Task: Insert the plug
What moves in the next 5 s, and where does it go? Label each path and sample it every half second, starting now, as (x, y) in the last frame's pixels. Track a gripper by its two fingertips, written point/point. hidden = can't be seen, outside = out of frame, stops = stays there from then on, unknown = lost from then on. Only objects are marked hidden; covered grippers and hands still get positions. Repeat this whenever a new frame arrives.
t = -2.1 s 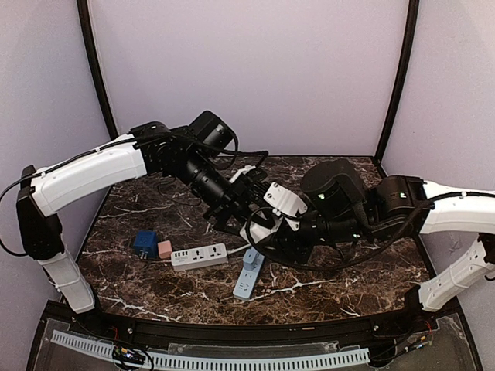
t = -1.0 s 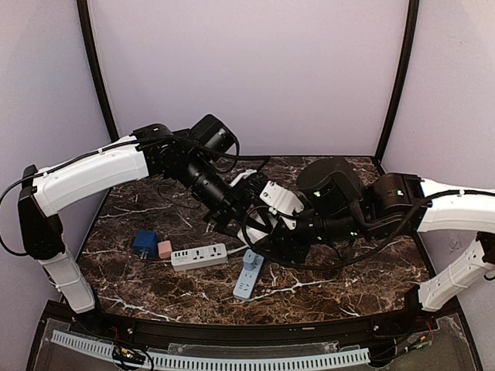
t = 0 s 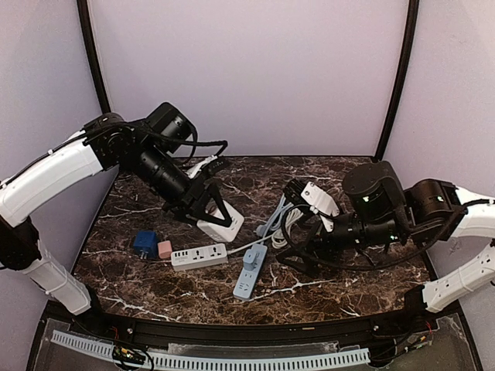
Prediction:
white cube adapter: (221, 222) (207, 211) (197, 216) (191, 228) (197, 236) (204, 240) (208, 239) stops
robot's left gripper: (214, 227)/(228, 225) (199, 212)/(208, 216) (192, 208)/(198, 223) (183, 222)/(181, 241) (194, 231)/(192, 247) (204, 238)/(203, 251) (209, 233)/(209, 246) stops
robot's right gripper: (278, 259)/(297, 226) (279, 263)/(300, 232) (282, 266)/(303, 237) (283, 268)/(305, 240) (284, 270)/(309, 244) (291, 268)/(318, 244) (291, 269)/(319, 246) (290, 270)/(318, 247) (289, 271)/(318, 249) (287, 274)/(316, 253) (286, 276)/(315, 254)

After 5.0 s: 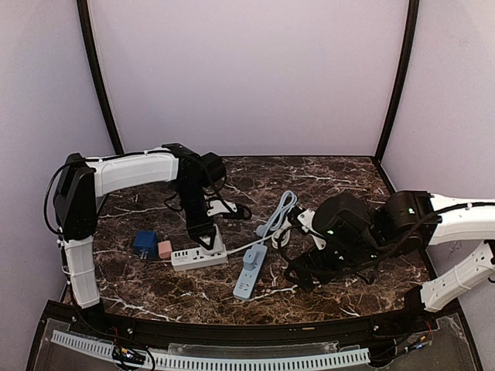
robot's left gripper: (209, 235)/(211, 248) (210, 239)/(211, 252) (210, 240)/(212, 253) (211, 241)/(213, 254) stops
robot's right gripper: (286, 276)/(314, 254) (284, 279)/(312, 257) (283, 282)/(311, 259) (282, 284)/(311, 262) (283, 285)/(312, 263) (284, 286)/(312, 264) (284, 287)/(313, 265) stops

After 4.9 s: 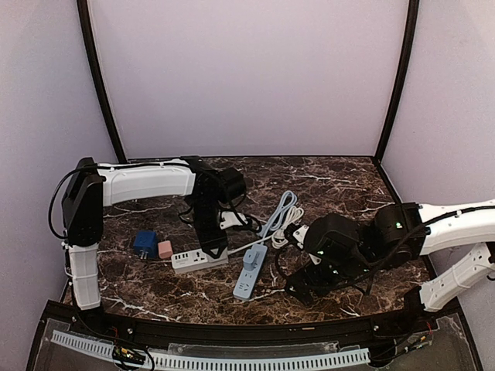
robot's left gripper: (209, 243)/(215, 258) (210, 242)/(213, 258) (211, 241)/(216, 255) (207, 237)/(215, 262) (200, 210)/(211, 237) (145, 150)/(169, 177) (108, 165)/(140, 182) (94, 207)/(128, 216) (107, 236)/(139, 241) (126, 240)/(153, 243) (131, 246)/(155, 249)
robot's right gripper: (286, 290)/(314, 267) (286, 290)/(314, 267) (287, 288)/(316, 266) (289, 286)/(318, 264) (290, 286)/(318, 264) (287, 280)/(317, 257) (285, 282)/(314, 256) (278, 281)/(306, 254) (280, 279)/(309, 253) (290, 276)/(319, 252) (296, 278)/(326, 255)

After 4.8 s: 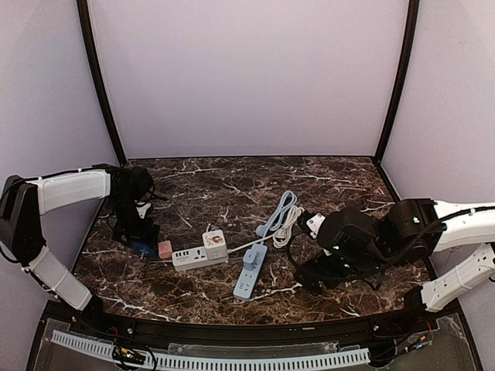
dark blue cube adapter: (145, 243) (146, 243) (148, 243) (154, 219) (174, 210) (204, 210) (223, 223) (240, 238) (249, 246) (252, 247) (253, 248)
robot's left gripper: (131, 245)/(155, 249) (134, 247)/(152, 250) (138, 246)/(154, 248) (140, 225)/(155, 225) (157, 215)/(167, 218) (189, 216)/(195, 225) (214, 222)/(212, 233) (227, 240)/(220, 253) (235, 245)/(227, 259) (239, 246)/(231, 261) (240, 246)/(232, 261)
robot's right gripper: (295, 277)/(325, 255) (299, 278)/(328, 256) (299, 279)/(328, 256) (282, 269)/(308, 242) (264, 273)/(277, 248) (272, 257)/(282, 235) (272, 253)/(280, 230) (266, 254)/(271, 231) (260, 256)/(266, 237) (259, 255)/(261, 238) (257, 254)/(258, 240)

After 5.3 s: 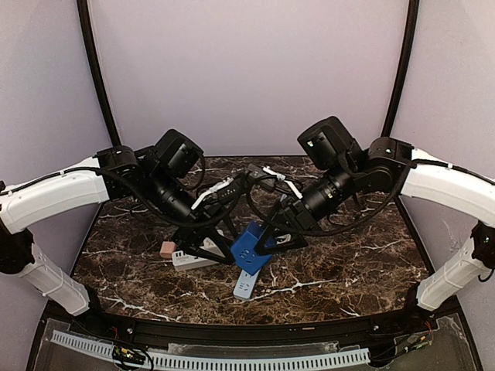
dark blue cube adapter: (253, 248) (254, 249) (268, 253) (281, 231) (291, 248) (315, 251) (338, 254) (351, 252) (359, 253) (364, 254) (360, 257)
robot's left gripper: (240, 247)/(232, 261) (241, 245)/(232, 263) (223, 226)/(217, 258) (194, 225)/(200, 252) (183, 243)/(195, 264) (192, 270)/(210, 286) (218, 279)/(230, 283) (240, 281)/(251, 282) (233, 282)/(251, 283) (247, 292)/(264, 293) (265, 288)/(288, 289)
robot's right gripper: (257, 252)/(258, 240) (258, 252)/(259, 242) (273, 254)/(278, 245) (280, 231)/(295, 231) (281, 243)/(304, 251) (300, 240)/(322, 251) (332, 249)/(351, 259) (346, 246)/(362, 255) (355, 247)/(370, 256) (361, 248)/(376, 257) (367, 253)/(382, 261)

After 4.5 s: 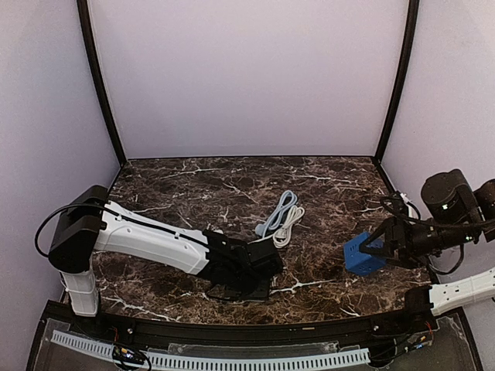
dark blue cube adapter: (364, 254) (360, 257) (355, 260) (309, 269) (292, 271) (280, 272) stops
robot's left gripper: (250, 292)/(267, 293) (264, 288)/(288, 289) (236, 271)/(268, 280) (172, 255)/(203, 271) (143, 249)/(172, 266) (127, 239)/(154, 252) (127, 240)/(156, 253) (124, 237)/(153, 249) stops
robot's right gripper: (362, 248)/(376, 257) (367, 253)/(382, 261) (348, 255)/(366, 264) (297, 262)/(318, 269) (269, 267)/(291, 273) (271, 265)/(292, 269) (271, 266)/(292, 270) (270, 269)/(291, 272) stops

